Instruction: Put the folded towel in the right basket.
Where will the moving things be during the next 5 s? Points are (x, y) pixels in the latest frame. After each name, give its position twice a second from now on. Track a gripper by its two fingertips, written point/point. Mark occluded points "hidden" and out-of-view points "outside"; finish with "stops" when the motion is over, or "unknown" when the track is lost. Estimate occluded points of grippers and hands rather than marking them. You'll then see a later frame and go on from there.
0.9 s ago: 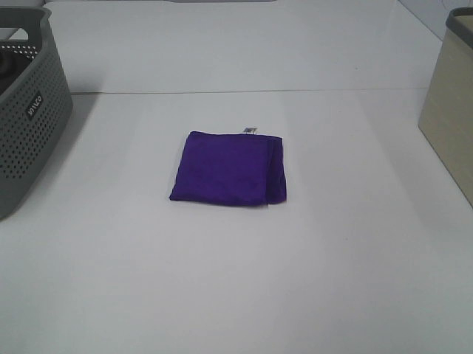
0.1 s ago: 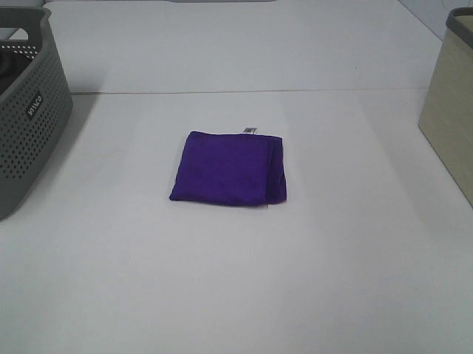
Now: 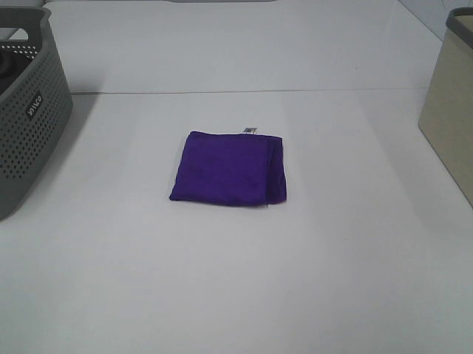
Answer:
folded purple towel: (229, 169) (229, 169) (229, 169) (229, 169) (229, 169) (229, 169) (229, 169) (229, 169) (229, 169) (226, 169) (213, 171)
black robot gripper: outside outside outside outside outside outside outside (408, 77)/(445, 96) (289, 143)/(337, 164) (276, 148)/(317, 170) (249, 145)/(278, 176)

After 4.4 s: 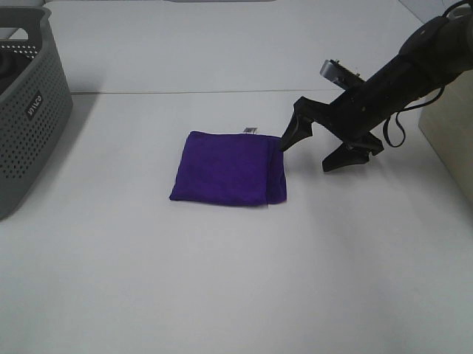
folded purple towel: (229, 169) (215, 171) (202, 173) (210, 163) (304, 108) (398, 52) (467, 12) hidden hidden hidden hidden
black robot gripper: (282, 149)/(324, 169) (255, 146)/(286, 175) (228, 143)/(247, 180) (206, 141)/(217, 185) outside outside outside outside outside outside outside

